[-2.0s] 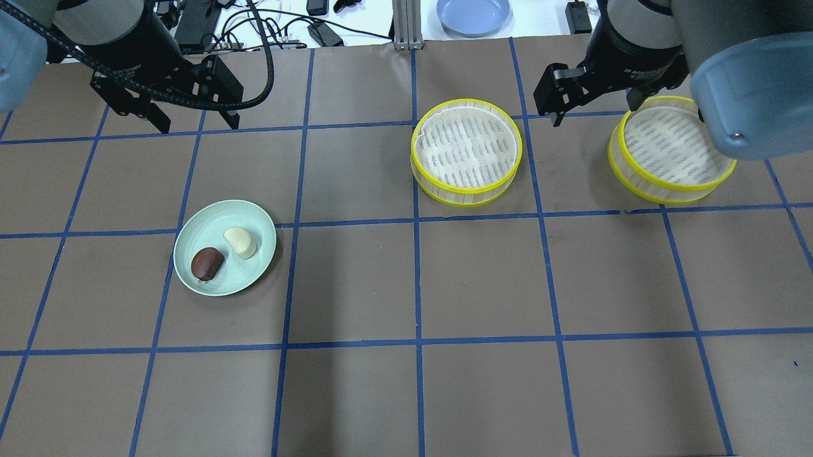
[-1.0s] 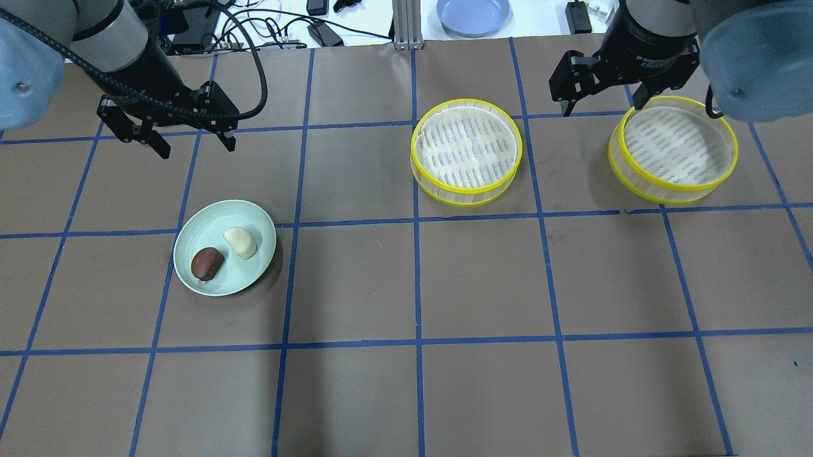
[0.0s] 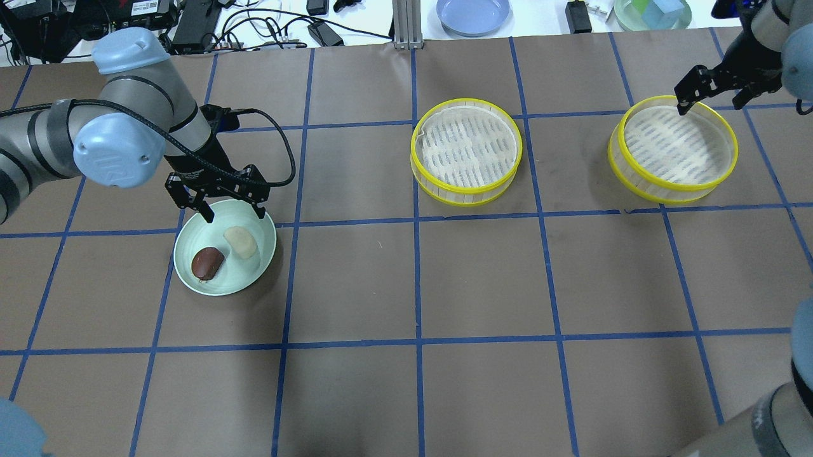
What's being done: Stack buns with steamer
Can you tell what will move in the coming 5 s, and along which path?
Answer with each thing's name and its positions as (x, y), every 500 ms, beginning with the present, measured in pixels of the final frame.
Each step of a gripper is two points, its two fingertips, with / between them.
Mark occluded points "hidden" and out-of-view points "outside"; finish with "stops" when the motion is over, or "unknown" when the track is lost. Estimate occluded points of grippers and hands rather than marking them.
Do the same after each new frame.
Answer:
white bun: (240, 241) (240, 241) (240, 241) (240, 240) (240, 235) (272, 191) (305, 147) (362, 135) (423, 133) (428, 140) (433, 148)
yellow steamer tray: (672, 150) (672, 150) (672, 150) (672, 150) (672, 150) (674, 154) (677, 159) (671, 153) (663, 143) (634, 136) (606, 130)
robot's left gripper: (215, 221)/(261, 216) (217, 231)/(262, 230) (209, 238)/(253, 236) (215, 235)/(255, 231) (233, 226)/(241, 226) (239, 190)/(243, 189) (280, 141)/(282, 139) (372, 115)/(374, 113) (413, 128)/(415, 126) (422, 142)/(431, 130) (396, 132)/(425, 97)
robot's right gripper: (683, 111)/(735, 105) (707, 122)/(755, 114) (705, 140)/(748, 129) (713, 149)/(753, 138) (714, 150)/(738, 144) (721, 147)/(725, 146) (723, 145)/(727, 144) (728, 136)/(732, 135) (711, 126)/(715, 125) (702, 114)/(707, 112) (683, 111)/(687, 110)

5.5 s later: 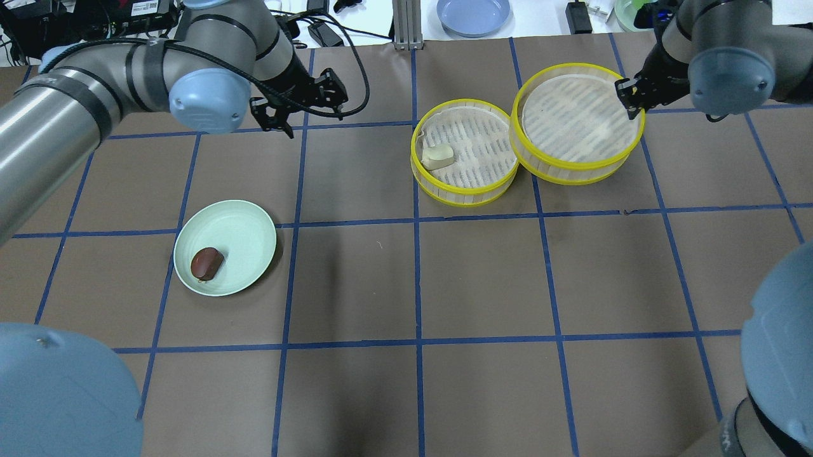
brown bun: (207, 263) (207, 263) (207, 263) (207, 263) (207, 262) (207, 256) (211, 223) (218, 189) (246, 159) (324, 109) (385, 106)
yellow steamer tray: (577, 123) (536, 124) (496, 124) (472, 125) (466, 128) (463, 130) (465, 131) stops
robot's left gripper: (296, 134)/(339, 117) (217, 163)/(263, 167) (200, 216)/(240, 226) (195, 243)/(233, 253) (202, 249)/(233, 257) (216, 247)/(221, 248) (220, 207)/(225, 207) (223, 178)/(226, 178) (248, 148)/(251, 148) (318, 97)/(320, 95) (386, 82)/(388, 79)
robot's right gripper: (631, 115)/(636, 114) (570, 118)/(575, 118) (538, 127)/(542, 128) (526, 142)/(531, 143) (514, 144)/(518, 146) (515, 145)/(519, 146) (518, 145)/(522, 146) (522, 146)/(526, 147) (522, 145)/(527, 146) (522, 147)/(527, 148) (514, 139)/(537, 145)

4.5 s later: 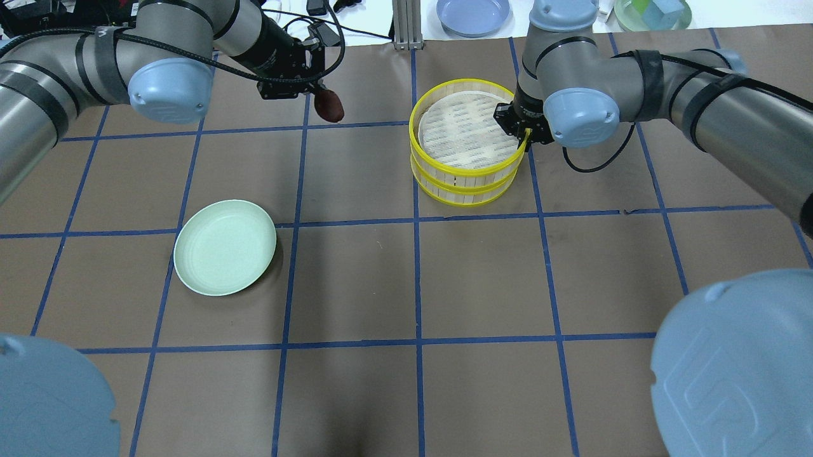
brown bun: (329, 105) (389, 106) (439, 123) (432, 116) stops
robot's left gripper: (322, 94)/(325, 92) (390, 83)/(392, 80) (427, 103)/(430, 98) (411, 109)/(437, 77) (364, 110)/(407, 87) (262, 117)/(314, 114) (174, 138)/(234, 141) (153, 163)/(219, 165) (147, 171)/(215, 173) (147, 176)/(215, 179) (163, 174)/(228, 175)
robot's right gripper: (522, 147)/(527, 148) (513, 138)/(538, 145) (516, 117)/(569, 129) (534, 105)/(597, 109) (549, 105)/(616, 98) (562, 112)/(635, 102) (552, 118)/(623, 110) (561, 125)/(633, 116) (571, 118)/(642, 111) stops

